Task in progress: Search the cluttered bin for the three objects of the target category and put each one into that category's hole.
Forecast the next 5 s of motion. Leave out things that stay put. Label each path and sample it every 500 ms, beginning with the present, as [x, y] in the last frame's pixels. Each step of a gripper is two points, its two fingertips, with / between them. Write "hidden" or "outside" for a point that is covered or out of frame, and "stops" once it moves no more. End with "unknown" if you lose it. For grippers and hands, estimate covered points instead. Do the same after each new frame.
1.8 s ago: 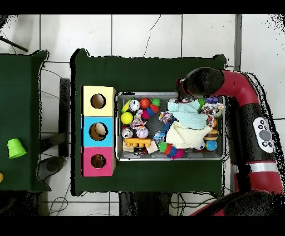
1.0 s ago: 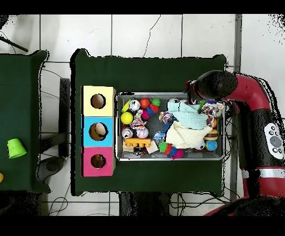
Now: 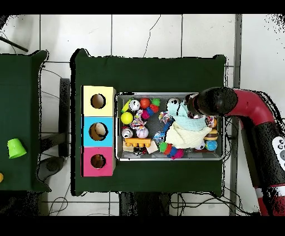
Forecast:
light blue cloth: [186, 115] [183, 117] [181, 119] [179, 119] [178, 119] [177, 120] [172, 120] [154, 122] [140, 125] stops
multicolored rope ball: [166, 118] [165, 118] [164, 118] [163, 118] [163, 118] [163, 118] [161, 118] [159, 119] hidden hidden [158, 119]
gripper: [188, 113]/[186, 104] [177, 116]/[175, 108] [174, 122]/[172, 113] [172, 122]/[170, 114] [170, 121]/[169, 113] [168, 118]/[168, 118] [167, 119]/[167, 119] [139, 121]/[139, 121] [118, 123]/[118, 123] [124, 127]/[124, 127] [126, 130]/[127, 126]

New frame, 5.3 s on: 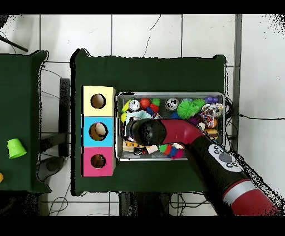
gripper: [128, 132]/[130, 124] [128, 133]/[129, 124] [137, 133]/[139, 124] [144, 139]/[147, 131] [147, 139]/[149, 131] [153, 138]/[155, 130] [160, 137]/[162, 129] [166, 136]/[167, 127] [168, 134]/[169, 126] [170, 131]/[170, 123] [173, 126]/[172, 118]

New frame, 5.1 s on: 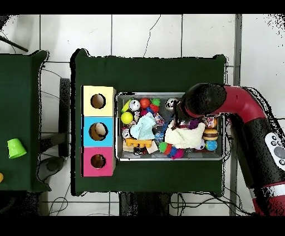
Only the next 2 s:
gripper: [175, 125]/[174, 116] [189, 128]/[188, 119] [204, 133]/[202, 124] [213, 142]/[212, 133] [218, 145]/[218, 136]

